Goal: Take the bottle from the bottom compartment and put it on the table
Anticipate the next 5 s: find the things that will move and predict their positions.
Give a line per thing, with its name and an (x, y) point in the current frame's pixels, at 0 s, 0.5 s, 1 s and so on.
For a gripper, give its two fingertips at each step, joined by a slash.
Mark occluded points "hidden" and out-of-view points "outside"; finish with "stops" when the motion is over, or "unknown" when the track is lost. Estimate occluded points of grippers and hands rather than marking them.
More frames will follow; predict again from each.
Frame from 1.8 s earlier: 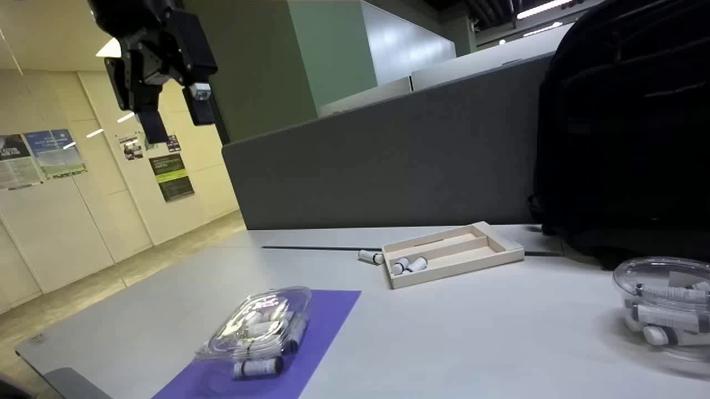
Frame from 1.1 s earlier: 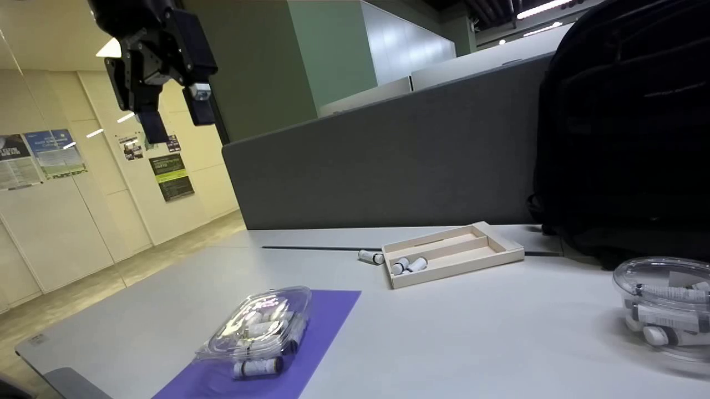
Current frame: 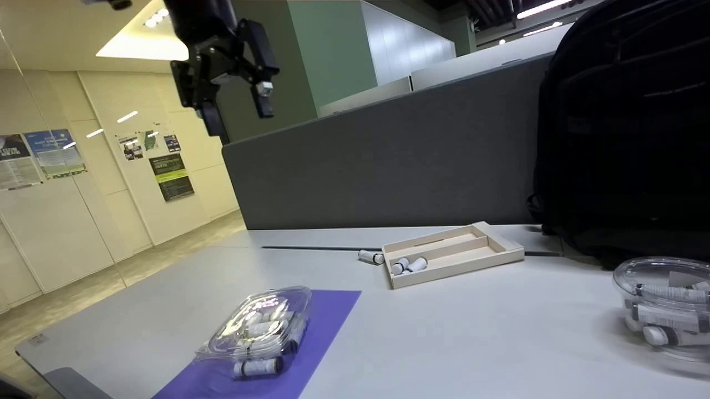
gripper: (265, 117)/(218, 134) (335, 118)/(294, 131) (359, 139)/(322, 147) (362, 144)/(324, 151) (393, 180)/(355, 185) (417, 210)/(379, 213) (424, 244)/(385, 245) (426, 257)/(388, 258) (422, 265)/(387, 266) (410, 271)/(396, 271) (402, 271)/(401, 271)

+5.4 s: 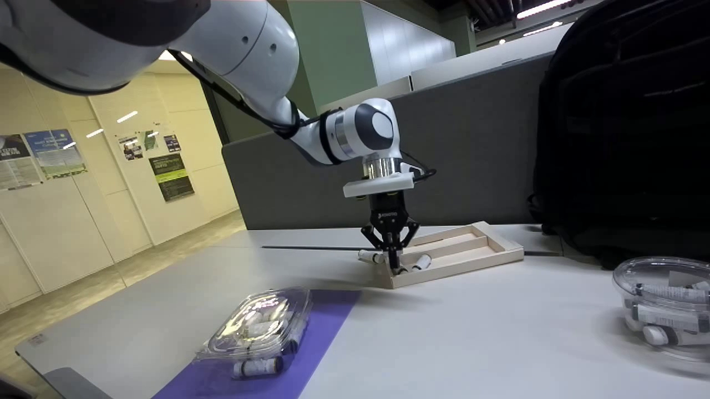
small white bottle with dark band: (422, 264) (422, 264) (422, 264) (422, 264) (422, 264) (422, 264) (422, 264) (413, 266) (388, 270) (366, 269) (357, 283)
small white bottle with dark band: (398, 268) (398, 268) (398, 268) (398, 268) (398, 268) (398, 268) (398, 268) (393, 271) (380, 278) (395, 275) (411, 271)
small white bottle with dark band: (371, 257) (371, 257) (371, 257) (371, 257) (371, 257) (371, 257) (371, 257) (367, 259) (356, 264) (347, 267) (346, 268)
wooden tray with compartments: (450, 254) (450, 254) (450, 254) (450, 254) (450, 254) (450, 254) (450, 254) (446, 257) (435, 264) stops
gripper: (397, 268)/(395, 268) (407, 245)/(385, 248) (428, 223)/(393, 230) (437, 223)/(401, 229) (443, 242)/(407, 248) (446, 255)/(409, 261) (438, 264)/(418, 267) (425, 268)/(414, 269) (396, 271)/(384, 274) (370, 265)/(359, 269) (363, 278)/(352, 282)

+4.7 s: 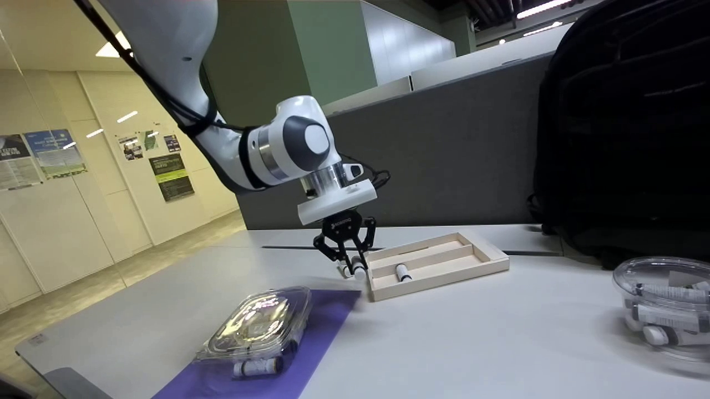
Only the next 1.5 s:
small white bottle with dark band: (358, 268) (357, 290) (361, 299) (366, 298)
small white bottle with dark band: (403, 273) (416, 270) (422, 268) (422, 268)
gripper: (365, 267)/(354, 271) (363, 286)/(352, 291) (367, 291)/(342, 303) (355, 270)/(319, 288)

